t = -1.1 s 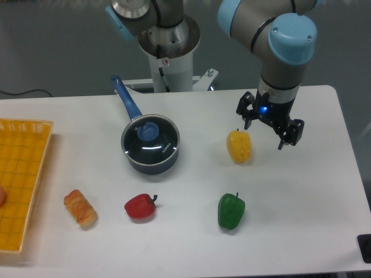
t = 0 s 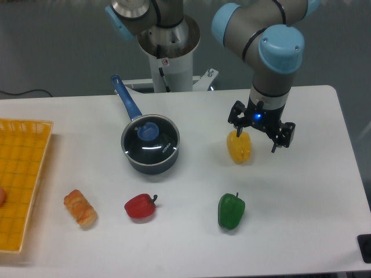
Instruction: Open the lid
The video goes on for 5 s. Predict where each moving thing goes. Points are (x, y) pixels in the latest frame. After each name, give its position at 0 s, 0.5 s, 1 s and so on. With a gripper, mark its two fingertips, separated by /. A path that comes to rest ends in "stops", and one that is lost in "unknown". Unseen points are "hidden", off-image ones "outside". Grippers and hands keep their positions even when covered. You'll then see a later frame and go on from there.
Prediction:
gripper: (272, 149)/(240, 135) (255, 158)/(223, 143) (234, 164)/(208, 145) (203, 168)/(187, 142) (180, 164)/(162, 140) (168, 158)/(150, 135) (152, 148)/(136, 125) (152, 139)/(138, 116) (154, 141)/(140, 119) (157, 143)/(143, 121) (156, 144)/(144, 123)

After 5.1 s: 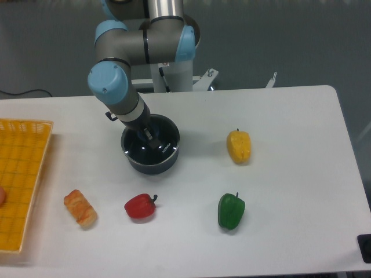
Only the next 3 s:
glass lid with blue knob: (150, 140) (150, 140) (151, 142) (160, 145) (169, 149) (188, 153) (211, 154)
gripper: (156, 143)/(144, 124) (156, 142)/(146, 127) (155, 142)/(147, 129) (155, 142)/(148, 130) (170, 146)/(161, 134) (194, 152)/(183, 140) (221, 149)/(210, 138)

